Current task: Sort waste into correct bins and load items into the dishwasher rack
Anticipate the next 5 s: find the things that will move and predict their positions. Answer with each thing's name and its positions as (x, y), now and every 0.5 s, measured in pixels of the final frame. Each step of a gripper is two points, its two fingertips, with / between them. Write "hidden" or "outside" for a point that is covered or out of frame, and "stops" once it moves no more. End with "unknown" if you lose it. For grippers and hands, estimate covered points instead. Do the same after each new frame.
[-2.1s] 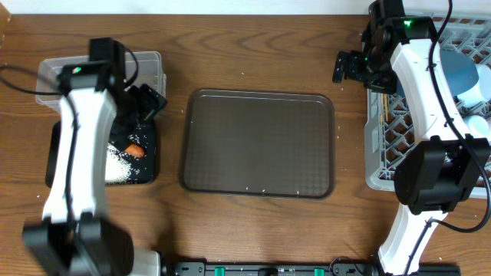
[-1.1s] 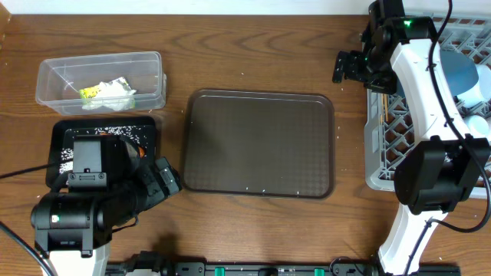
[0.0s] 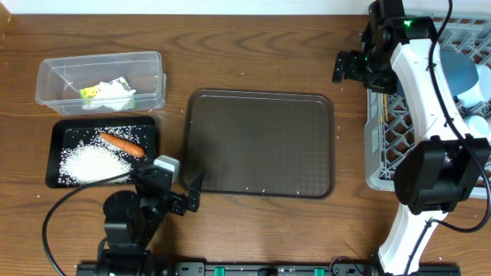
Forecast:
robot's left gripper: (166, 155)/(203, 170) (165, 153)/(203, 167) (159, 151)/(198, 164) (141, 157)/(178, 155) (136, 158)/(174, 155) stops
robot's right gripper: (335, 80)/(371, 89) (335, 80)/(371, 89) (333, 80)/(369, 89) (332, 80)/(368, 89) (332, 80)/(368, 89) (332, 80)/(368, 89) (332, 80)/(368, 89) (332, 80)/(368, 89) (329, 81)/(366, 89) (319, 83)/(355, 89) (278, 94)/(317, 88)

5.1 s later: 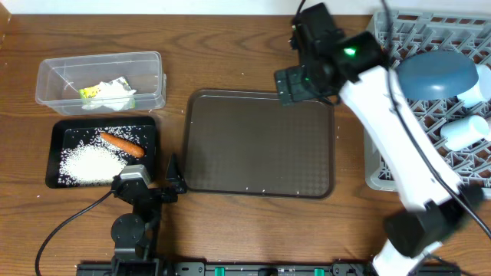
robot's right gripper: (284, 91)/(325, 83) (313, 75)/(361, 63) (338, 110)/(383, 101) (362, 146)/(406, 141) (369, 149)/(413, 146) (369, 153)/(409, 155) stops

